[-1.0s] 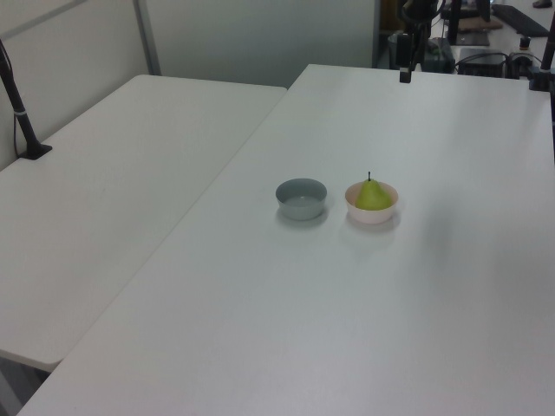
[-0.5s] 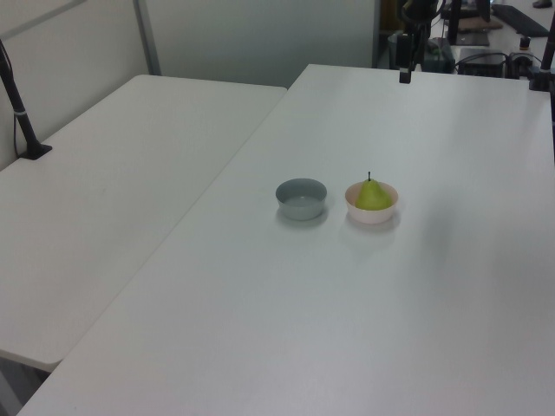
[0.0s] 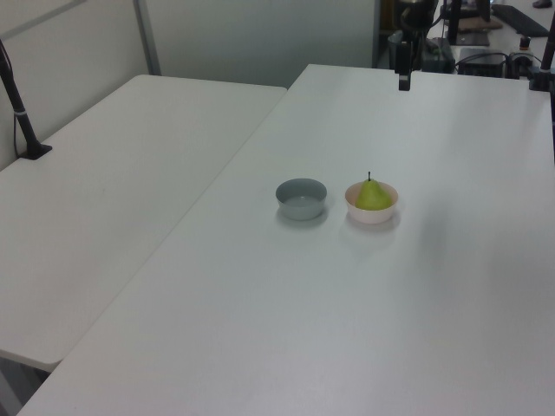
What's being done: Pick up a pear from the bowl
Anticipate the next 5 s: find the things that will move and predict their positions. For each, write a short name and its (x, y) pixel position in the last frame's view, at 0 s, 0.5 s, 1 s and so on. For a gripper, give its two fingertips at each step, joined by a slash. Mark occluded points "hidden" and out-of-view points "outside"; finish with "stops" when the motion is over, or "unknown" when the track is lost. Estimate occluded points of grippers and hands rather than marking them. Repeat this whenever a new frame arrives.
green pear: (373, 198) (373, 198) (373, 198) (373, 198) (373, 198) (372, 194) (369, 177) (372, 137) (388, 114) (384, 133) (382, 148)
gripper: (415, 71)/(404, 90) (396, 108)/(391, 129) (379, 154)/(378, 177) (375, 180)/(375, 203) (373, 190)/(373, 209) (372, 191)/(372, 208) (369, 168)/(368, 185) (373, 128)/(370, 143) (390, 104)/(387, 118) (387, 128)/(383, 141) (385, 139)/(381, 153)

